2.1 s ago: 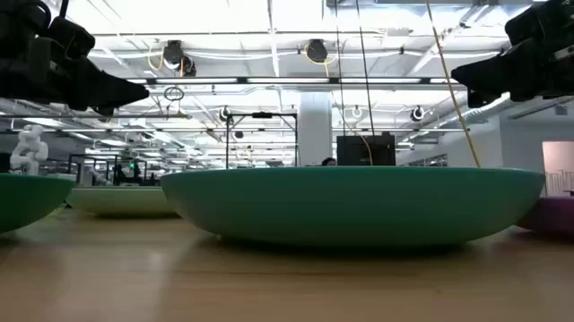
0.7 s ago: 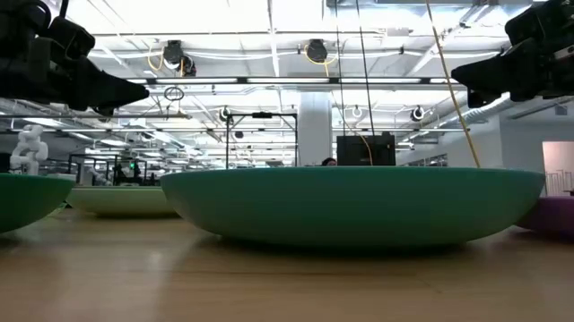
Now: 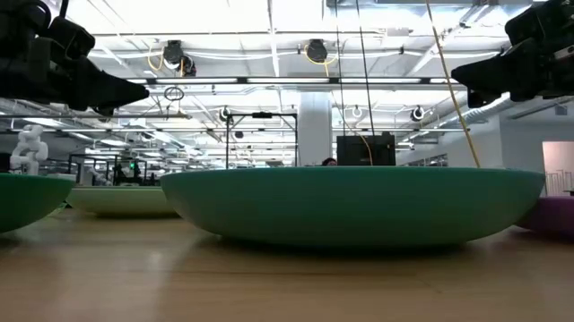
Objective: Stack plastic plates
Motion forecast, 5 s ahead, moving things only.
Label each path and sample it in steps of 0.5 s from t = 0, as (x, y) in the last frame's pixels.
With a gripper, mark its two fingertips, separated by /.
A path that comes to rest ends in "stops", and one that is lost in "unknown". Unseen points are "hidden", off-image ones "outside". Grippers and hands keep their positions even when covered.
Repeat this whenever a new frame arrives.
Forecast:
robot's left gripper: (147, 95)/(143, 92) (147, 95)/(143, 92) (148, 69)/(144, 62) (148, 53)/(146, 45) (145, 40)/(144, 34) (138, 28)/(138, 24) stops
robot's right gripper: (456, 81)/(453, 83) (442, 85)/(441, 88) (438, 82)/(437, 85) (421, 78)/(421, 81) (380, 69)/(381, 71) (317, 74)/(320, 76) (252, 86)/(254, 87) (217, 113)/(219, 114) (219, 162)/(221, 163) (215, 172)/(224, 176) (206, 171)/(222, 178)

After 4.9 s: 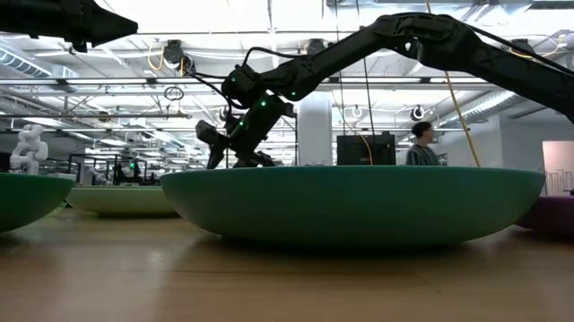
light green plate: (146, 199) (146, 199) (146, 199) (146, 199) (146, 199) (146, 198) (142, 192) (124, 172) (124, 130) (170, 112) (239, 122)
robot's left gripper: (138, 31)/(139, 28) (138, 31)/(139, 28) (137, 28)/(138, 25) (137, 28)/(138, 25) (137, 27)/(138, 24) (137, 24)/(138, 21) (136, 24)/(138, 20) (137, 24)/(138, 21) (137, 24)/(138, 20) (136, 19)/(137, 14) (136, 18)/(137, 13)
robot's right gripper: (210, 171)/(226, 179) (204, 173)/(221, 181) (202, 182)/(220, 190) (199, 182)/(216, 191) (194, 183)/(211, 192) (196, 186)/(208, 193) (199, 188)/(204, 190) (191, 172)/(192, 173) (187, 143)/(188, 143) (255, 95)/(255, 96) (297, 110)/(297, 110)

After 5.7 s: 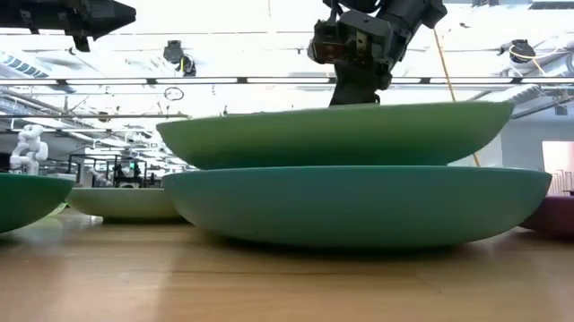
light green plate: (336, 136) (340, 163) (348, 172) (360, 187) stops
robot's left gripper: (136, 18)/(136, 13) (135, 14)/(136, 9) (135, 13)/(135, 7) (135, 12)/(135, 7) (135, 12)/(135, 6) (134, 11)/(135, 5) outside outside outside (176, 6)/outside (168, 4)/outside
robot's right gripper: (327, 125)/(327, 126) (328, 127)/(328, 128) (328, 126)/(328, 129) (328, 124)/(331, 133) (325, 112)/(329, 122) (305, 91)/(308, 103) (305, 54)/(303, 66) (315, 58)/(309, 67) (307, 65)/(302, 70) (325, 24)/(319, 30) (355, 38)/(351, 43)

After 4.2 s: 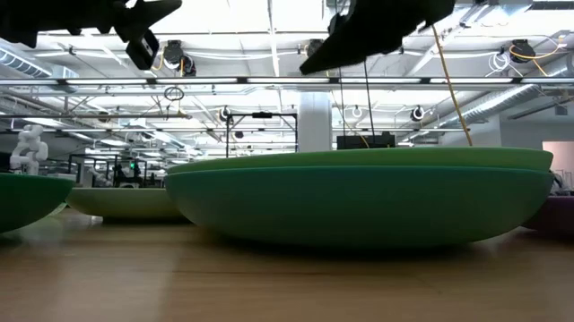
dark green plate: (7, 203) (7, 203) (7, 203) (7, 203) (7, 203) (7, 203) (7, 203) (7, 203) (7, 203) (4, 204) (1, 183)
robot's left gripper: (179, 0)/outside (172, 5)/outside (168, 10)/outside (162, 48)/(153, 31) (25, 127)/(2, 118) (8, 152)/outside (31, 169)/outside (27, 194)/outside (15, 210)/outside outside outside
robot's right gripper: (309, 65)/(304, 69) (341, 25)/(335, 31) (355, 50)/(352, 56) (356, 61)/(353, 67) stops

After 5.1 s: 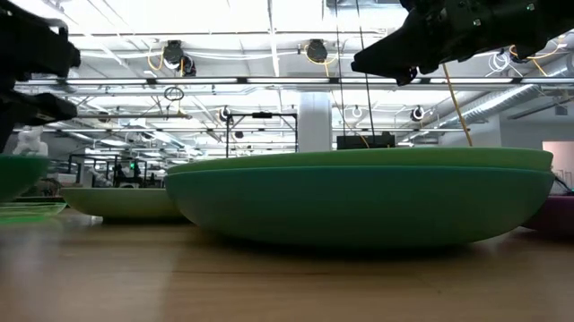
dark green plate: (0, 178) (3, 129) (8, 157) (14, 184) (18, 207) (18, 207) (18, 207) (19, 207) (20, 207) (20, 204) (15, 174)
pale cream plate: (146, 203) (146, 203) (151, 203) (155, 203) stops
robot's left gripper: outside (6, 133)/outside (86, 67)/(80, 65) (110, 23)/(106, 20) (53, 14)/(46, 8) outside (22, 143)/outside (30, 196)/(2, 202) (31, 200)/(9, 204) (17, 198)/(13, 199) outside
robot's right gripper: (355, 59)/(353, 66) (355, 59)/(353, 66) (354, 55)/(352, 63) (352, 43)/(350, 56) (359, 55)/(355, 67) (354, 77)/(350, 84) (346, 88)/(343, 94) (345, 89)/(342, 95) (344, 89)/(342, 96) (343, 86)/(341, 94) (341, 80)/(339, 89)

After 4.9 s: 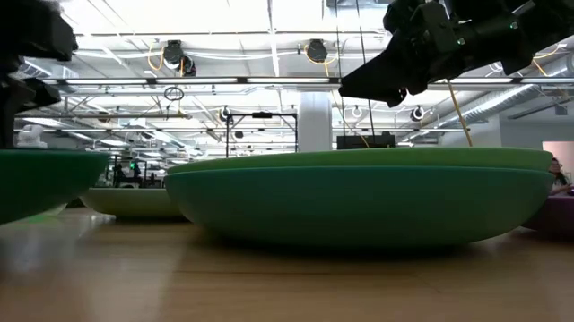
dark green plate: (13, 185) (31, 116) (113, 36) (234, 72) (289, 77) (299, 112) (324, 149) (348, 164) (353, 166) stops
robot's left gripper: outside (13, 103)/(10, 102) (143, 40)/(143, 38) (196, 77)/(197, 76) (225, 83)/(226, 82) (229, 101)/(230, 100) (229, 100)/(233, 96) (231, 73)/(236, 64) (206, 34)/(209, 35) (170, 36)/(173, 38) (159, 42)/(162, 46)
robot's right gripper: (342, 83)/(340, 91) (340, 74)/(338, 83) (343, 59)/(340, 69) (371, 41)/(367, 52) (377, 38)/(371, 49) (377, 38)/(371, 49) (376, 35)/(370, 46) (375, 34)/(370, 48) (348, 49)/(347, 64) (324, 118)/(335, 126) (319, 157)/(333, 162)

